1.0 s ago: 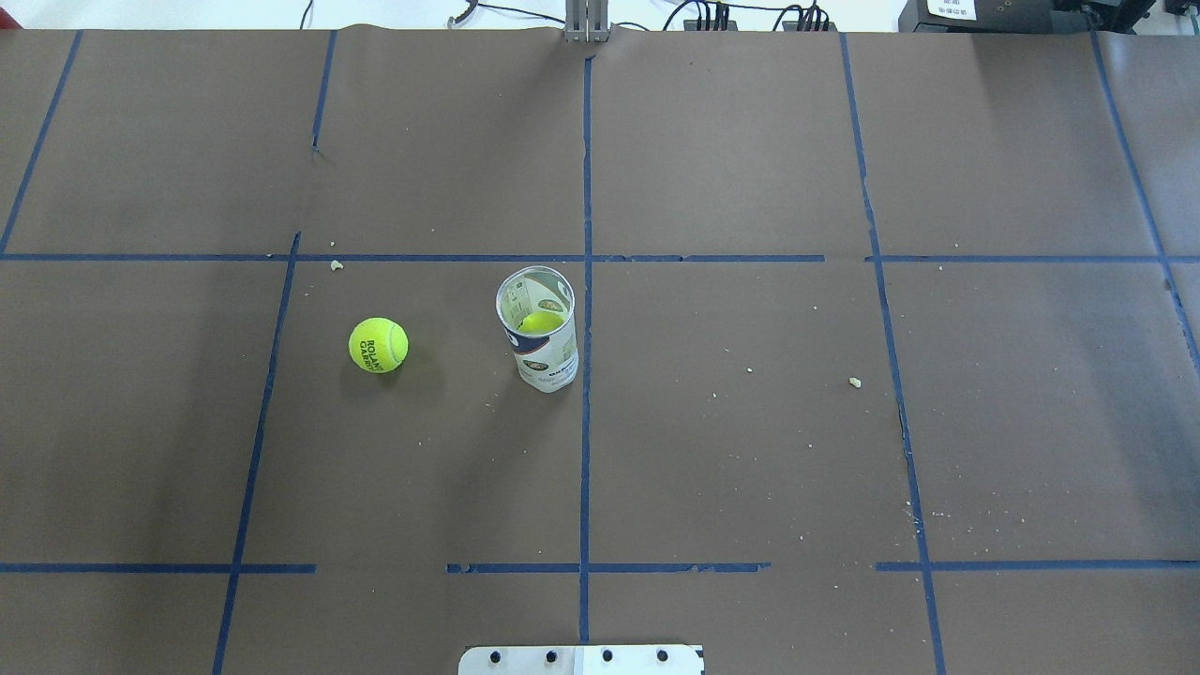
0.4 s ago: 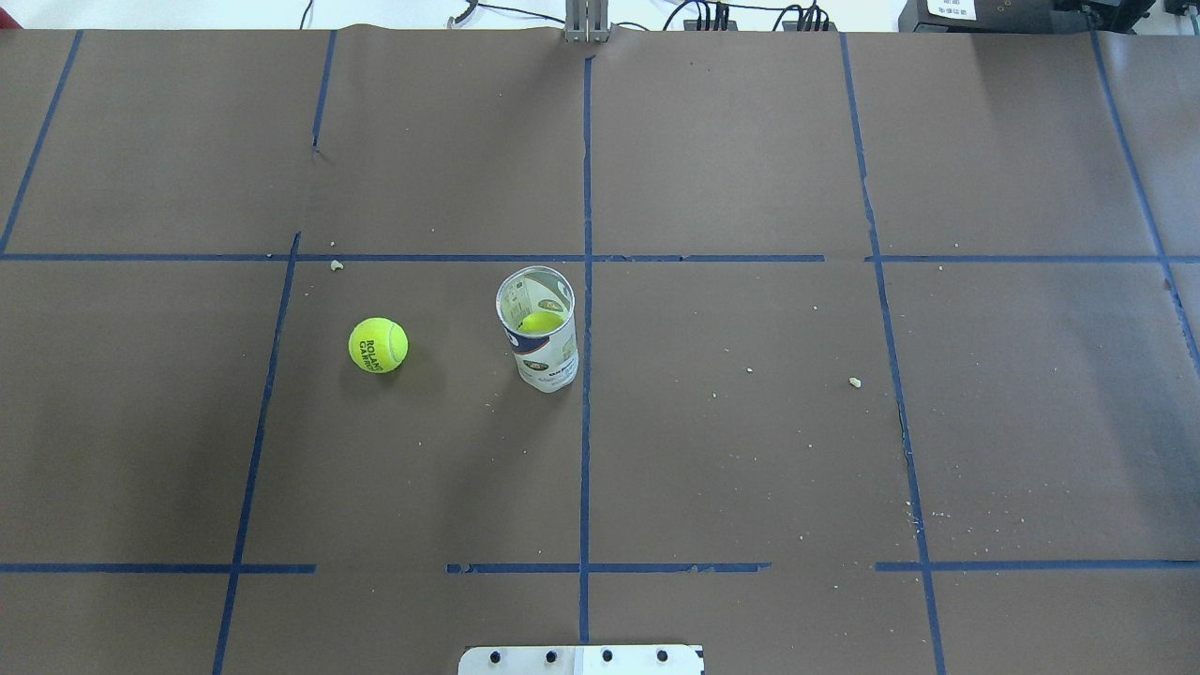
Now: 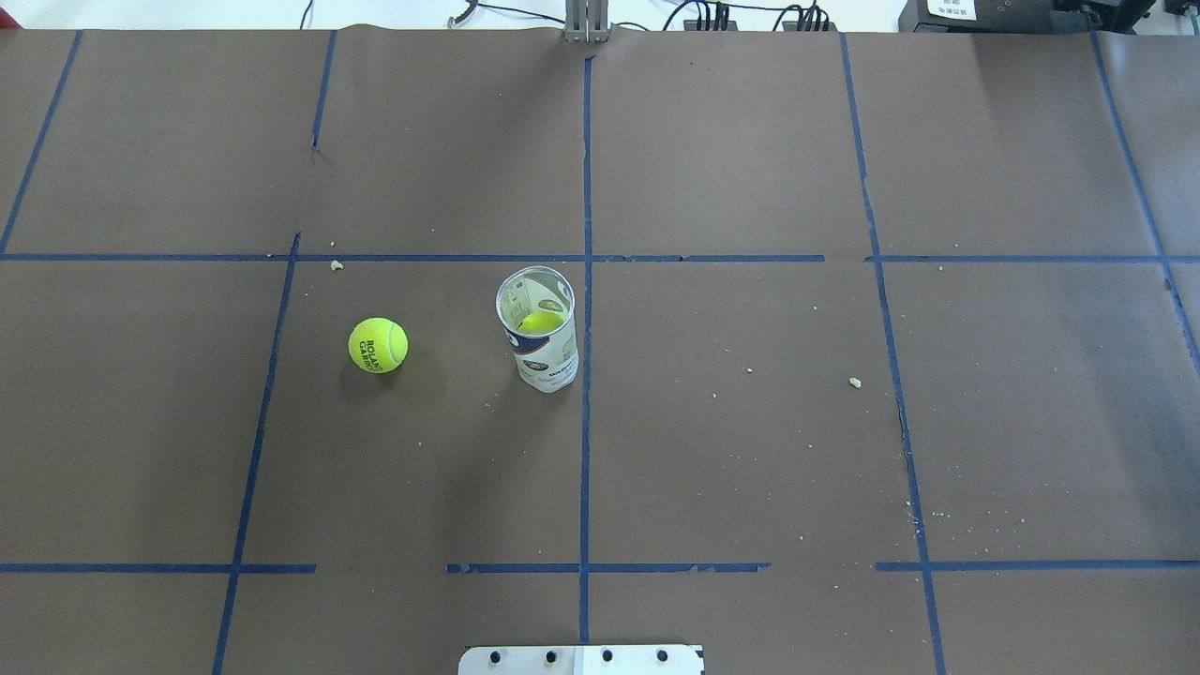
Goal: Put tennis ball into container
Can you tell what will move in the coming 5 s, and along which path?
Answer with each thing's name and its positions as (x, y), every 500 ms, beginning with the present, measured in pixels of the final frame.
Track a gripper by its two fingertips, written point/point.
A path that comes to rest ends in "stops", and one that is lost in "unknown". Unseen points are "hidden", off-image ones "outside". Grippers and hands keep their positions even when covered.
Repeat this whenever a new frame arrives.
yellow tennis ball: (379, 345) (379, 345) (379, 345) (379, 345) (379, 345) (379, 345) (379, 345) (381, 345) (365, 314) (321, 236) (368, 223)
robot's left gripper: outside (108, 185)/(194, 182) (266, 268)/(346, 271) (314, 309)/(388, 311) (328, 335)/(399, 337) (338, 343)/(407, 344) (340, 343)/(407, 343) (347, 350)/(413, 350) (353, 330)/(402, 329) (299, 251)/(362, 250) (342, 234)/(414, 224)

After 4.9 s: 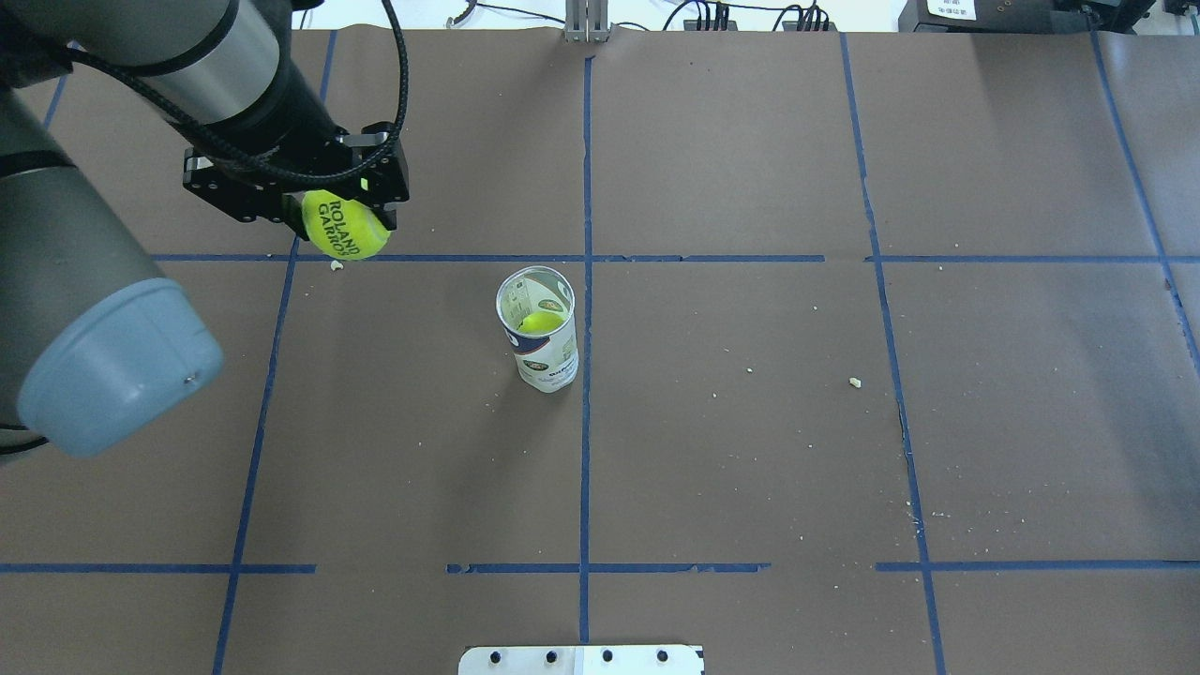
yellow tennis ball: (347, 217) (465, 251) (520, 265) (530, 277) (533, 298) (534, 309) stops
robot's left gripper: (319, 233)/(391, 225) (452, 275)/(521, 260) (494, 281)/(559, 267) (500, 280)/(562, 267) (481, 282)/(566, 266) (465, 284)/(559, 266) (320, 189)/(411, 193) (14, 81)/(100, 105) outside outside outside

